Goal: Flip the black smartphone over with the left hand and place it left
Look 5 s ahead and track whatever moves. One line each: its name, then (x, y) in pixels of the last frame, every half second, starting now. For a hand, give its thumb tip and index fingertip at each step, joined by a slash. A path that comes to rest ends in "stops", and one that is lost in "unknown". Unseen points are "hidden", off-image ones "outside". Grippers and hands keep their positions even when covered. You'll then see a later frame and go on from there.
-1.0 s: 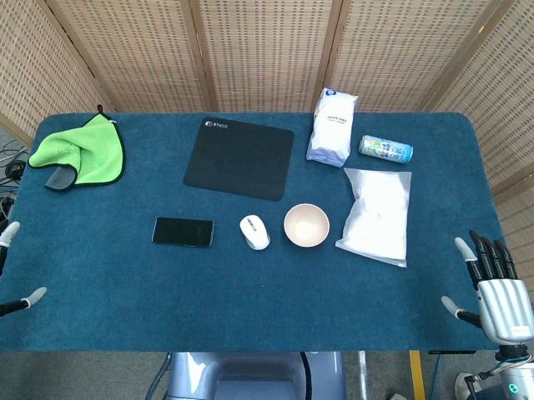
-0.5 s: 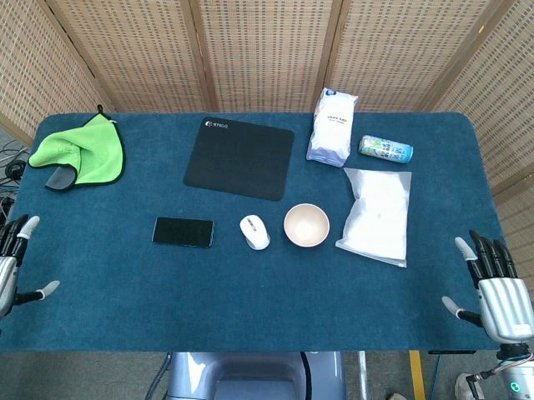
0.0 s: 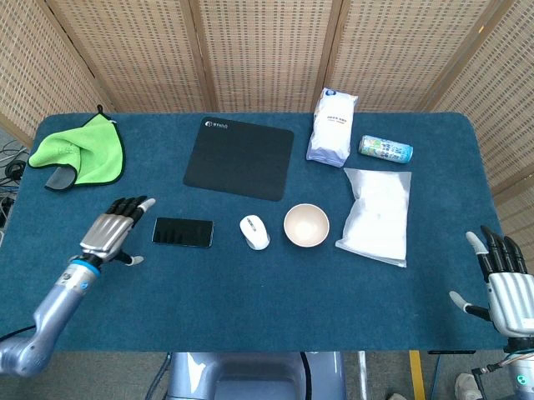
black smartphone with light blue back: (183, 233) (183, 233) (183, 233) (183, 232) (184, 232) (187, 229) (182, 227) (164, 227) (141, 229) (129, 232) (129, 232)
left robot hand: (142, 258)/(154, 200) (190, 254)/(204, 212) (197, 252)/(209, 212) (203, 250)/(211, 214) (208, 248)/(213, 217) (209, 241)/(214, 210) (199, 238)/(201, 205) (170, 236)/(168, 202) (126, 239)/(111, 196) (86, 246)/(60, 186) (68, 252)/(44, 187)
right robot hand: (451, 292)/(467, 233) (456, 290)/(475, 231) (459, 289)/(479, 229) (460, 288)/(480, 228) (460, 288)/(480, 228) (459, 288)/(479, 229) (457, 289)/(477, 230) (456, 290)/(476, 231) (453, 291)/(471, 232) (450, 292)/(467, 233) (450, 292)/(467, 233)

